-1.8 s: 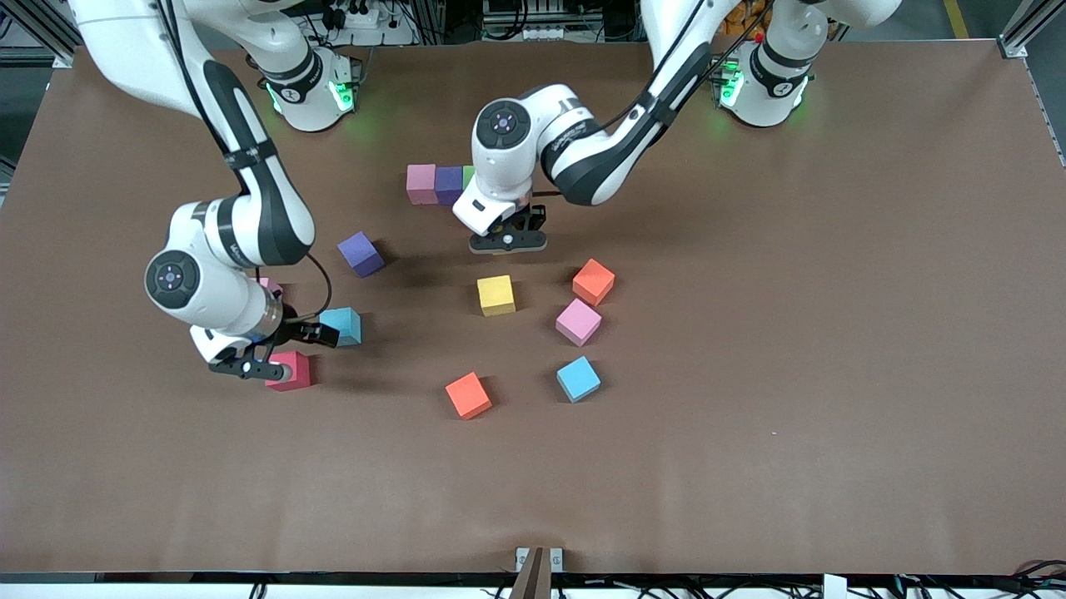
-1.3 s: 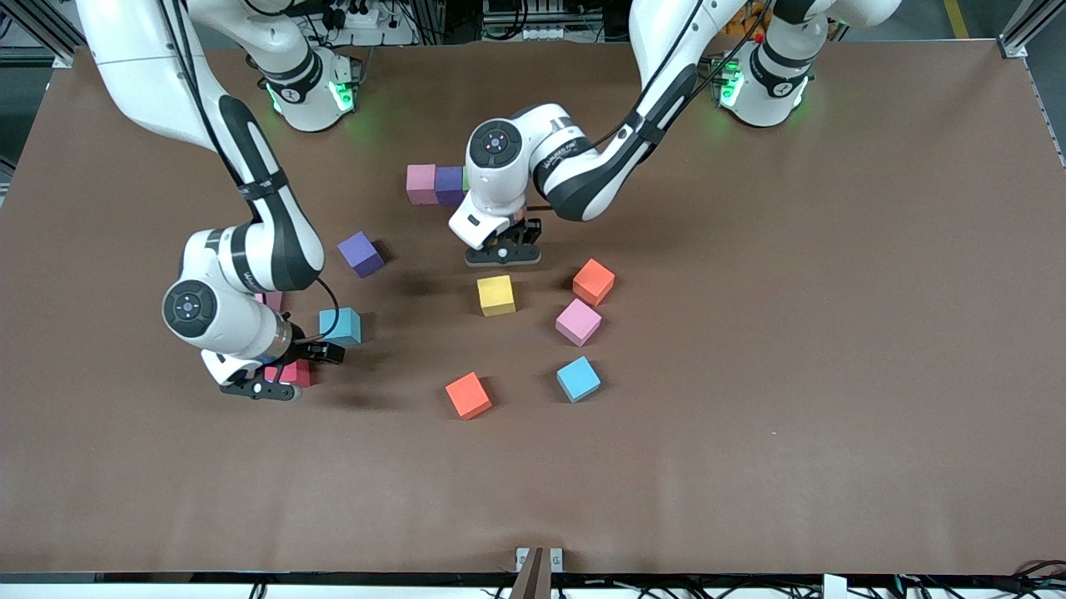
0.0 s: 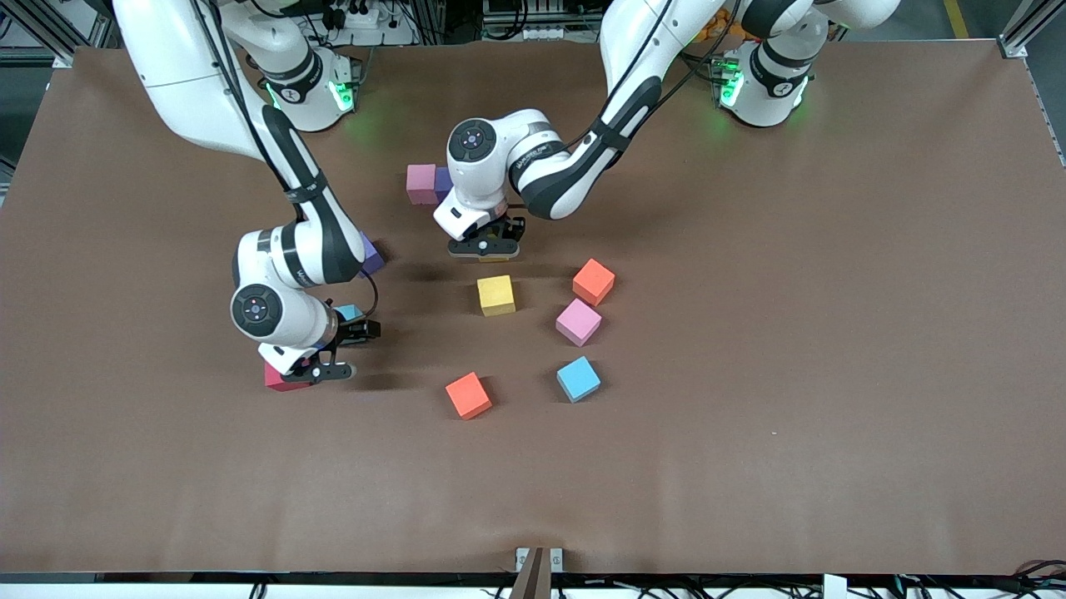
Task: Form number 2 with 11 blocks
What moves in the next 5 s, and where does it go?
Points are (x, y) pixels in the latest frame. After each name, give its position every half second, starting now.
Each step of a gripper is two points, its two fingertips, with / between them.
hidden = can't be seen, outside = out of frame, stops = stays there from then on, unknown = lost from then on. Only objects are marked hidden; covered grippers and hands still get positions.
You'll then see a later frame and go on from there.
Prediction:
teal block: (343, 324) (345, 324) (345, 324) (345, 325) (344, 325) (342, 327) (343, 326) (356, 317) (375, 300) (392, 282) (409, 264)
robot's left gripper: (479, 244)/(502, 244) (473, 236)/(496, 235) (472, 234)/(495, 234) (469, 237)/(492, 238) (469, 238)/(492, 237) (469, 237)/(491, 237) (462, 239)/(500, 240) (455, 239)/(496, 240) (452, 219)/(495, 222) (475, 181)/(518, 189) (535, 157)/(580, 171)
robot's right gripper: (328, 337)/(370, 334) (323, 326)/(366, 321) (319, 324)/(361, 319) (316, 324)/(359, 320) (320, 327)/(357, 324) (325, 328)/(353, 326) (325, 326)/(350, 327) (341, 318)/(366, 321) (361, 285)/(384, 296) (380, 261)/(397, 280) (400, 251)/(409, 273)

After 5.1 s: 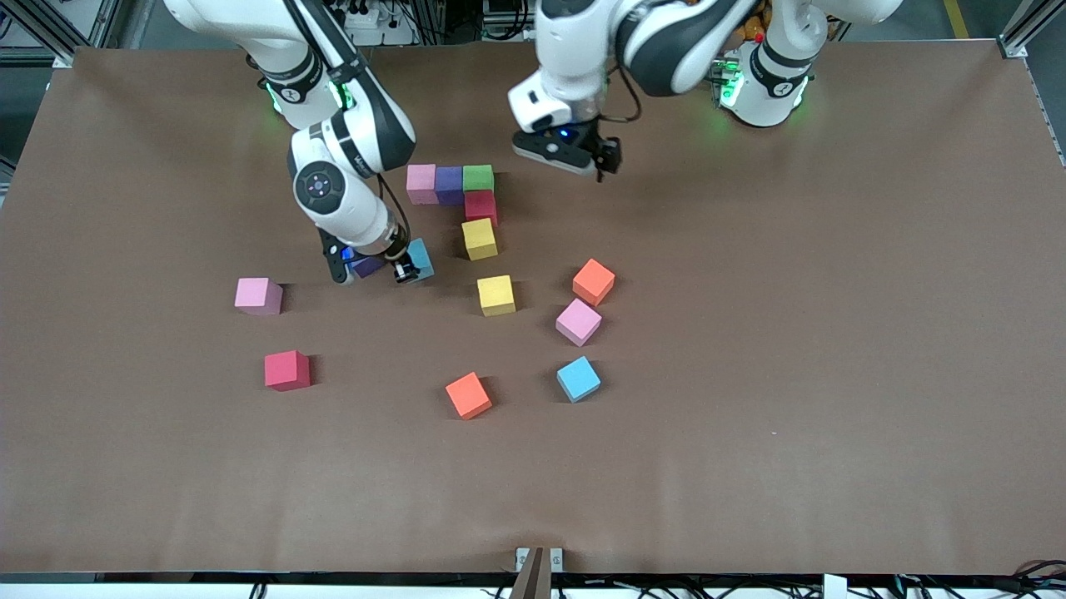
teal block: (413, 260) (426, 252) (434, 248) (439, 246) (443, 245) stops
orange block: (593, 281) (593, 281) (593, 281) (593, 281) (593, 281) (593, 281) (591, 281) (589, 281) (585, 281) (577, 280) (546, 269)
robot's left gripper: (552, 162)/(597, 177) (607, 192)/(654, 213) (624, 186)/(670, 207) (634, 209)/(679, 232) (607, 258)/(649, 280) (570, 271)/(610, 290) (574, 261)/(609, 283) (578, 262)/(607, 281) (579, 267)/(600, 280) (571, 265)/(592, 278) (540, 252)/(561, 267)
robot's right gripper: (406, 249)/(414, 271) (423, 240)/(427, 262) (436, 233)/(440, 254) (441, 232)/(445, 253) (440, 232)/(443, 254) (441, 234)/(444, 256) (444, 232)/(447, 254) (446, 231)/(449, 253) (443, 222)/(449, 258) (443, 221)/(449, 258) (429, 214)/(437, 252)

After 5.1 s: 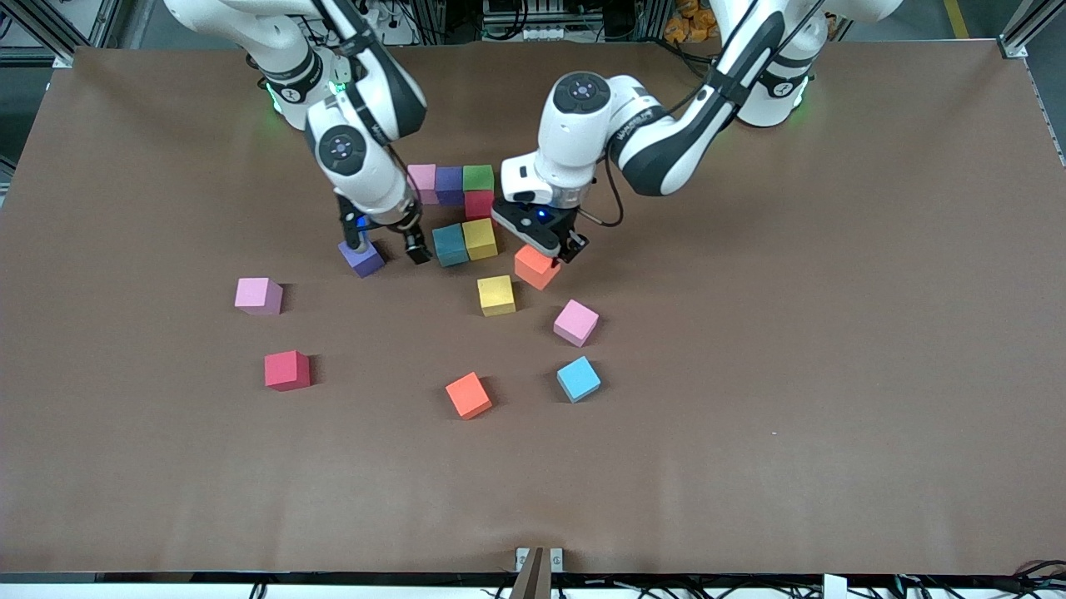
orange block: (538, 266) (496, 252) (449, 240) (430, 246) (415, 238) (409, 243) (402, 245) (406, 245) (411, 249) (414, 252) (417, 255)
robot's left gripper: (531, 247)/(553, 263) (489, 233)/(509, 251) (443, 219)/(456, 239) (432, 232)/(442, 252) (418, 222)/(425, 243) (413, 230)/(418, 251) (406, 230)/(410, 251) (410, 230)/(414, 250) (414, 234)/(418, 254) (414, 231)/(418, 251) (419, 239)/(424, 259)
robot's right gripper: (416, 217)/(426, 255) (367, 228)/(382, 265) (353, 225)/(375, 259) (338, 229)/(362, 262) (335, 230)/(359, 263) (341, 238)/(355, 258) (344, 243)/(352, 255) (345, 246)/(353, 255) (344, 246)/(351, 254) (336, 242)/(342, 249) (332, 245)/(337, 250)

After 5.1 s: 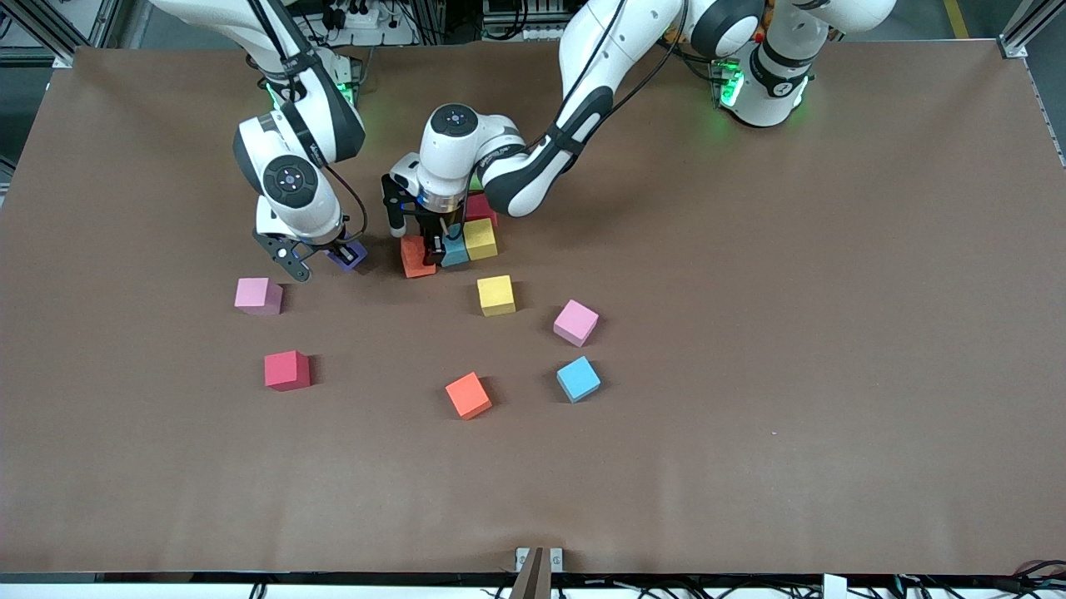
purple block: (346, 253) (345, 258) (341, 261) (334, 267) (331, 268) (330, 268) (330, 268) stops
robot's left gripper: (421, 242)/(426, 261) (420, 239)/(425, 259) (420, 239)/(424, 258) (418, 235)/(422, 254) (419, 234)/(422, 253) (423, 232)/(426, 252) (427, 231)/(429, 250) (429, 230)/(431, 250) (434, 221)/(437, 255) stops
robot's right gripper: (332, 246)/(337, 251) (330, 252)/(335, 257) (327, 256)/(333, 261) (321, 263)/(327, 267) (319, 264)/(325, 268) (320, 264)/(326, 268) (322, 264)/(328, 267) stops

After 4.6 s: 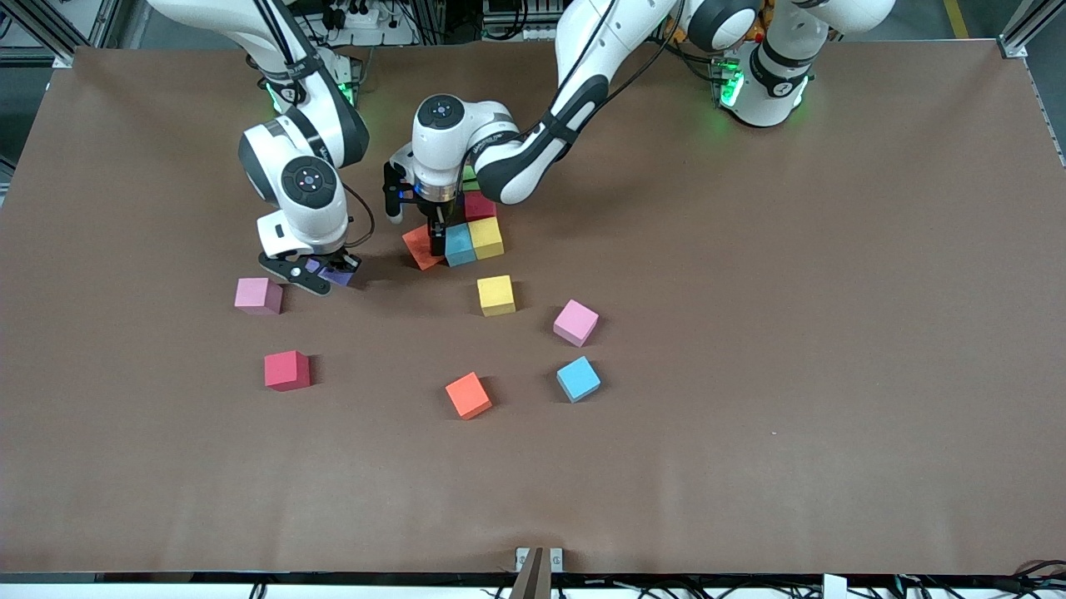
purple block: (333, 266) (340, 267) hidden hidden hidden (338, 277) (338, 278) (340, 283) (348, 290) (355, 293) (348, 305)
robot's left gripper: (431, 217)/(434, 252) (427, 215)/(432, 250) (427, 216)/(433, 252) (428, 223)/(437, 257) (431, 226)/(436, 261) (432, 231)/(436, 267) (428, 228)/(432, 264) (418, 206)/(423, 242) (435, 190)/(440, 228) (475, 168)/(482, 205) (487, 129)/(494, 168)
robot's right gripper: (324, 264)/(330, 267) (331, 265)/(338, 267) (332, 269)/(340, 270) (328, 272)/(335, 273) (326, 274)/(334, 275) (326, 277)/(334, 277) (325, 277)/(333, 278) (326, 280)/(334, 281) (341, 291)/(349, 291) (360, 292)/(368, 292) (350, 307)/(357, 306)

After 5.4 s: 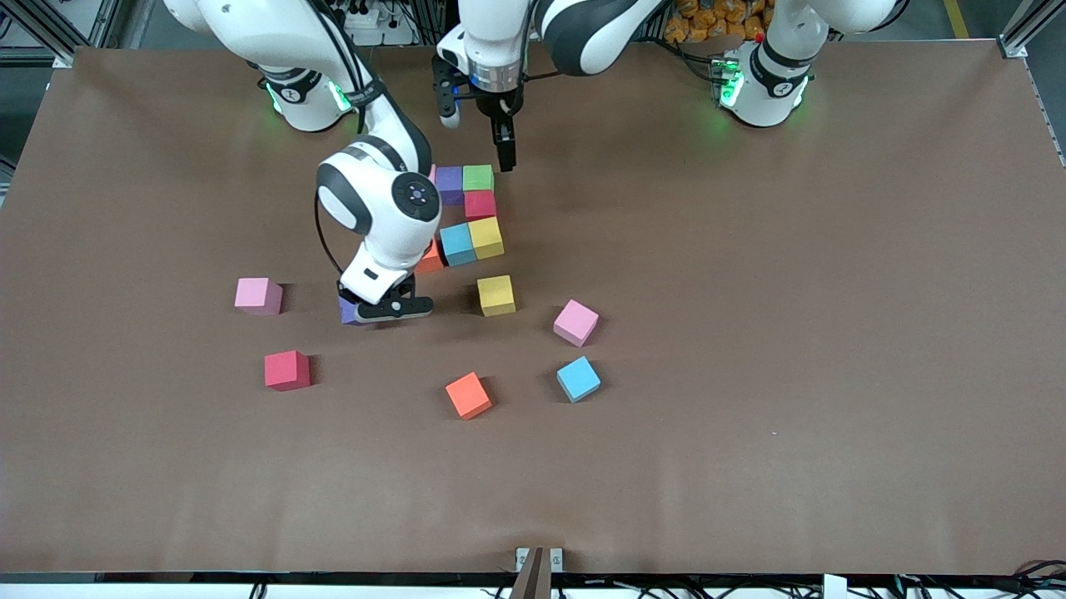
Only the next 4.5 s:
purple block: (360, 306) (383, 303) (406, 292) (418, 285) (423, 282) (427, 279) (431, 276) (431, 276) (431, 276) hidden
robot's left gripper: (498, 129)/(506, 168) (529, 108)/(540, 150) (570, 117)/(591, 162) (586, 103)/(608, 148) (588, 99)/(610, 145) (588, 100)/(610, 145) (588, 100)/(611, 145) (589, 100)/(611, 145) (597, 109)/(621, 154) (618, 120)/(647, 165)
robot's right gripper: (363, 306)/(370, 306) (385, 304)/(393, 304) (414, 293)/(421, 293) (421, 284)/(428, 284) (428, 281)/(434, 281) (430, 280)/(435, 280) (438, 274)/(443, 274) (431, 271)/(448, 272) (422, 269)/(464, 272) (377, 290)/(424, 294)

